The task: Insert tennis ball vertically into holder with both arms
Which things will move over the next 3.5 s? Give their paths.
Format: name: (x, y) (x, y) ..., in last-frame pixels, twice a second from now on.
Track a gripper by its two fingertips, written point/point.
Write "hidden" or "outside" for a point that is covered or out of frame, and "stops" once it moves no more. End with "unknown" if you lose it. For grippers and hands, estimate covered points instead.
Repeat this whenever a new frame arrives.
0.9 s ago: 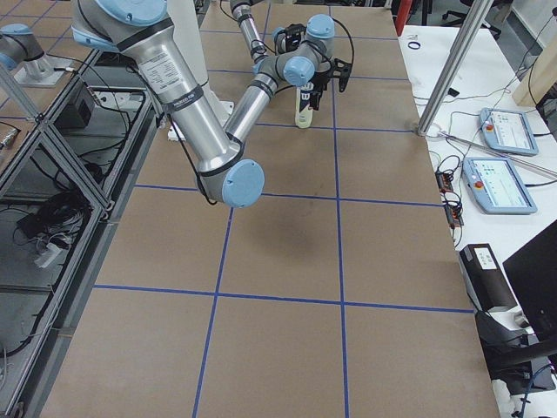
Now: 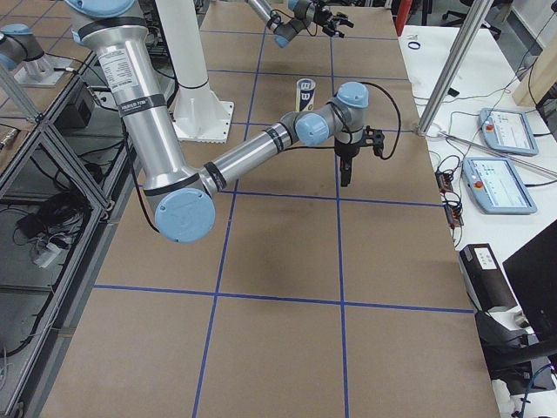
robot's left gripper: (352, 28)/(343, 37) (358, 23)/(354, 34) (353, 21)/(349, 30) (343, 17)/(342, 24) (336, 7)/(337, 13) (327, 1)/(329, 7) stops
robot's right gripper: (344, 167)/(344, 187) (352, 189)/(356, 210) (356, 196)/(361, 217) (358, 206)/(366, 228) (357, 218)/(365, 242) (354, 228)/(363, 253) stops

